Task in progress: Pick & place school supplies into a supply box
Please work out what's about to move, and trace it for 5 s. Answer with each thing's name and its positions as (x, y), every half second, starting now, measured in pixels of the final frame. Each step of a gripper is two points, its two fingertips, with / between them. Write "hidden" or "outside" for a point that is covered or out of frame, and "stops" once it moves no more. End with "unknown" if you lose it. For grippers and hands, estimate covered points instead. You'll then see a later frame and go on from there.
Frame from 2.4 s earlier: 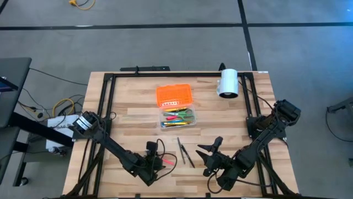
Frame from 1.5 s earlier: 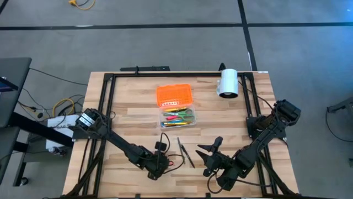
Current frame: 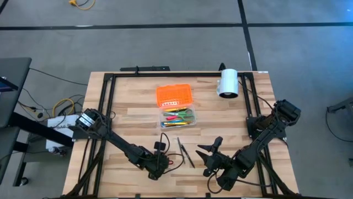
robot's left gripper: (161, 160)/(160, 163) (159, 160)/(159, 163) (150, 156)/(149, 159) (151, 156)/(151, 159) (153, 153)/(153, 160) (159, 156)/(158, 162) (154, 157)/(153, 163) (154, 158)/(153, 164) (168, 161)/(166, 167) (155, 157)/(154, 162) (157, 158)/(156, 163)

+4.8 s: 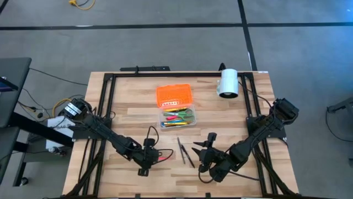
pink pen: (158, 159) (159, 159) (159, 159) (159, 159) (159, 159) (159, 159) (158, 160) (159, 154) (163, 139) (174, 119) (180, 117)
robot's left gripper: (157, 158)/(156, 164) (156, 157)/(155, 162) (157, 156)/(156, 162) (155, 157)/(155, 160) (155, 158)/(155, 159) (153, 159)/(153, 159) (153, 158)/(153, 158) (153, 153)/(153, 153) (159, 138)/(159, 138) (171, 118)/(171, 118) (181, 115)/(181, 115)

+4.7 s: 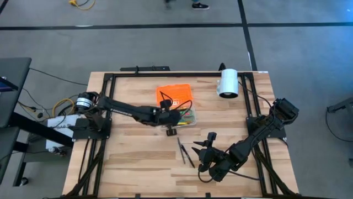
gray pen: (181, 150) (181, 150) (181, 150) (181, 150) (181, 150) (181, 150) (181, 150) (181, 150) (176, 152) (175, 153) (173, 154)
robot's left gripper: (177, 116)/(177, 116) (180, 116)/(180, 116) (178, 113)/(179, 118) (171, 138)/(171, 144) (151, 155)/(152, 160) (153, 149)/(154, 155) stops
robot's right gripper: (192, 147)/(193, 142) (192, 147)/(193, 142) (192, 147)/(193, 142) (188, 145)/(189, 140) (185, 151)/(186, 146) (186, 153)/(187, 149) (189, 152)/(191, 148) (187, 152)/(189, 148) (187, 153)/(189, 149) (184, 155)/(186, 151) (184, 155)/(186, 151)

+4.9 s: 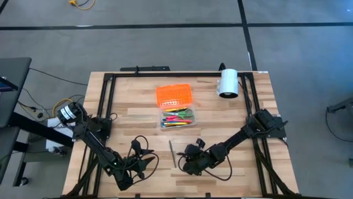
black pen: (189, 155) (190, 155) (190, 154) (190, 153) (190, 153) (190, 153) (191, 153) (194, 154) (188, 138) (182, 122) (178, 112)
robot's right gripper: (183, 155)/(185, 151) (189, 154)/(191, 150) (190, 154)/(190, 154) (190, 155)/(191, 155) (190, 156)/(190, 154) (191, 157)/(191, 156) (192, 157)/(192, 157) (191, 154)/(191, 154) (190, 147)/(190, 147) (181, 133)/(182, 133) (175, 114)/(176, 113)

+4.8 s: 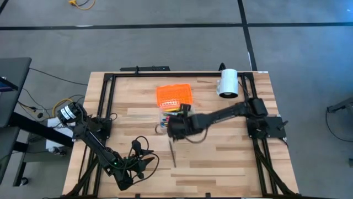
robot's right gripper: (176, 117)/(176, 117) (175, 112)/(177, 109) (172, 133)/(174, 128) (171, 148)/(173, 144) (170, 149)/(174, 142) (171, 153)/(175, 147) (180, 153)/(181, 152) stops

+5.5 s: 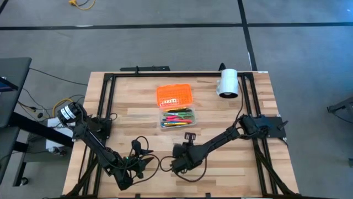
pink pen: (180, 120) (180, 120) hidden hidden hidden hidden hidden hidden hidden hidden (189, 154)
gray pen: (184, 148) (185, 134) (179, 113) hidden hidden hidden hidden hidden hidden hidden hidden
clear supply box with orange lid: (176, 106) (176, 106) (176, 106) (176, 106) (176, 106) (176, 106) (176, 107) (176, 120) (176, 134) (176, 144) (176, 145)
robot's left gripper: (154, 152)/(154, 157) (154, 152)/(154, 157) (154, 152)/(154, 157) (153, 151)/(154, 156) (152, 150)/(153, 155) (146, 142)/(147, 147) (146, 142)/(147, 147) (146, 142)/(147, 147) (142, 137)/(144, 142) stops
robot's right gripper: (184, 145)/(184, 145) (182, 133)/(182, 133) (176, 114)/(176, 114) (177, 113)/(177, 110) (167, 118)/(168, 113) (168, 117)/(170, 113) (170, 122)/(171, 118) (172, 133)/(173, 129) (178, 154)/(178, 150) (181, 163)/(181, 159) (177, 156)/(177, 152)

